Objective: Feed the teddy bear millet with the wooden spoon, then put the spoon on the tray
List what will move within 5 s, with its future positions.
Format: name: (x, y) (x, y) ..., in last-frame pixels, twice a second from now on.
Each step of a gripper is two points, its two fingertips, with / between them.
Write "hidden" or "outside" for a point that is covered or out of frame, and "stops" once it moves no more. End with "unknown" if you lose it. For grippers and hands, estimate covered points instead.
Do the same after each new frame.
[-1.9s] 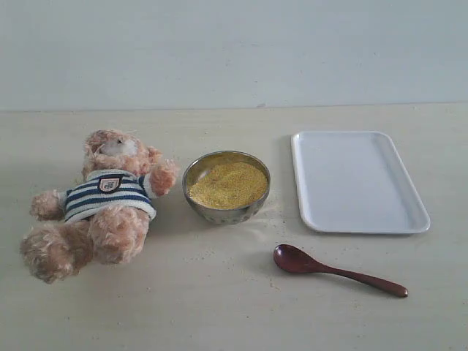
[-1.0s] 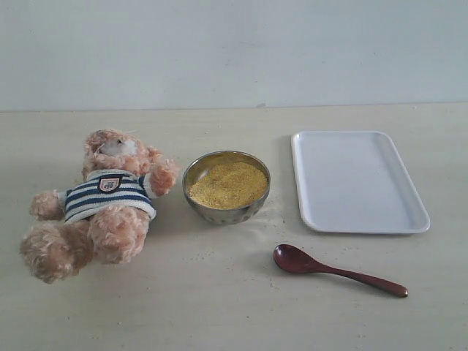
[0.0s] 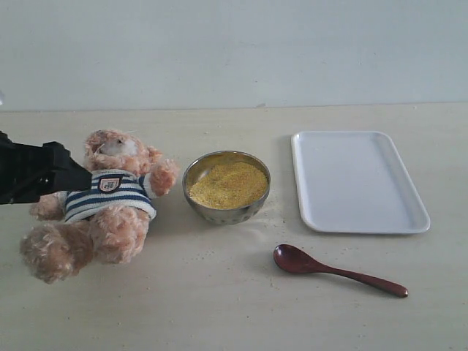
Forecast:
teddy bear in striped sweater: (99, 205) (99, 205) (99, 205) (99, 204) (106, 206) (83, 220) (71, 242) (83, 265) (85, 269) stops
robot's left gripper: (51, 190)/(99, 179) (51, 196)/(98, 186) (39, 208)/(73, 190) (54, 217)/(86, 202) (114, 228)/(139, 220) (56, 200)/(70, 191) (52, 293)/(68, 284) (77, 297)/(90, 290) stops

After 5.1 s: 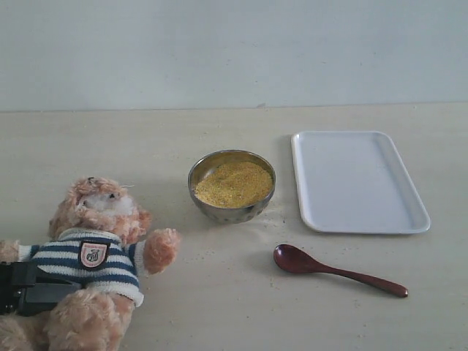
dark wooden spoon: (333, 271) (333, 271) (333, 271) (333, 271) (333, 271) (333, 271) (325, 274) (336, 201) (330, 143) hidden (272, 143)
robot's right gripper: outside (388, 265)/(416, 225) (378, 291)/(391, 245) (372, 292)/(382, 247) (363, 306)/(370, 264) (369, 304)/(378, 266) (344, 303)/(349, 295) (341, 233)/(348, 225) (373, 152)/(377, 137) (305, 131)/(301, 119) (301, 136)/(296, 125)

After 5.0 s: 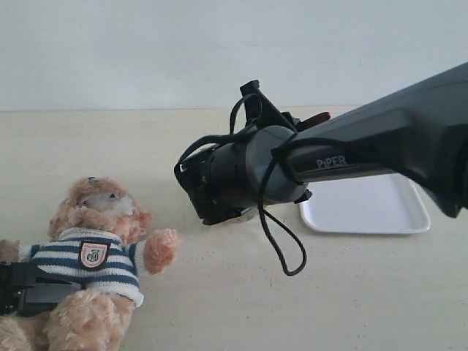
dark wooden spoon: (272, 143) (269, 154) hidden (257, 159) (257, 157) hidden (247, 181) (238, 178) (240, 182) (244, 177) (246, 174)
robot's right gripper: (301, 136)/(296, 125) (301, 150)/(297, 140) (302, 149)/(298, 138) (290, 151)/(285, 141) (291, 159)/(286, 149) (290, 177)/(286, 166) (280, 190)/(279, 179) (266, 192)/(267, 181) (261, 196)/(264, 185) (268, 189)/(274, 180) (261, 189)/(267, 181)

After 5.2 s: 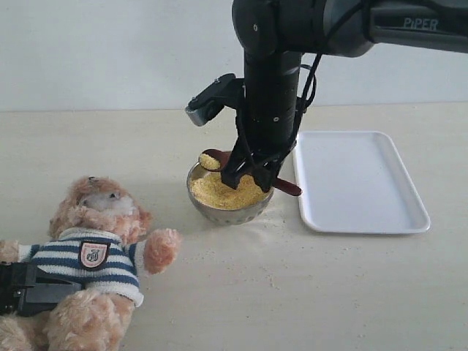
dark wooden spoon: (246, 173) (261, 174) (262, 173) (257, 169) (221, 168) (162, 170) (157, 181) (149, 204) (138, 202) (149, 201) hidden
robot's right gripper: (261, 188)/(268, 180) (284, 193)/(291, 185) (283, 186)/(290, 178) (274, 184)/(280, 177) (250, 189)/(257, 181) (190, 189)/(196, 178) (185, 199)/(191, 188) (178, 221)/(183, 209) (162, 215)/(164, 202) (185, 210)/(186, 197) (172, 203)/(172, 189)

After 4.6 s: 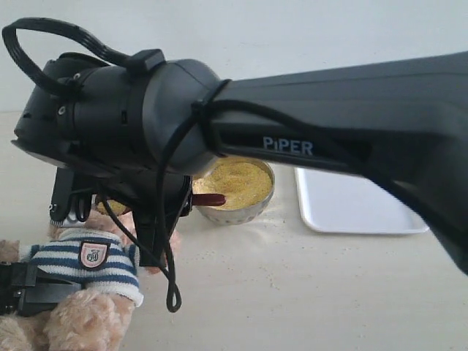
dark wooden spoon: (152, 201) hidden hidden hidden hidden hidden (235, 135) (280, 142) hidden hidden hidden
robot's right gripper: (186, 208)/(187, 195) (172, 200)/(172, 186) (182, 201)/(181, 188) (172, 197)/(170, 183) (168, 190)/(166, 176) (172, 191)/(173, 176) (242, 155)/(246, 142) (315, 157)/(317, 145) (295, 151)/(293, 139) (292, 155)/(289, 144) (291, 157)/(288, 146)

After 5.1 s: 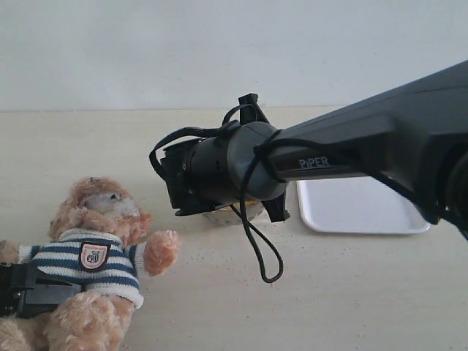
dark wooden spoon: hidden hidden hidden (241, 190) (246, 186) (243, 188) (237, 188) (229, 181) (220, 175) (178, 176) (149, 183)
robot's right gripper: (291, 158)/(288, 147) (284, 173)/(281, 162) (281, 186)/(279, 174) (275, 198)/(274, 186) (274, 196)/(275, 184) (272, 202)/(275, 191) (263, 202)/(268, 191) (274, 194)/(280, 185) (256, 188)/(262, 178) (201, 207)/(207, 194) (169, 187)/(175, 174)

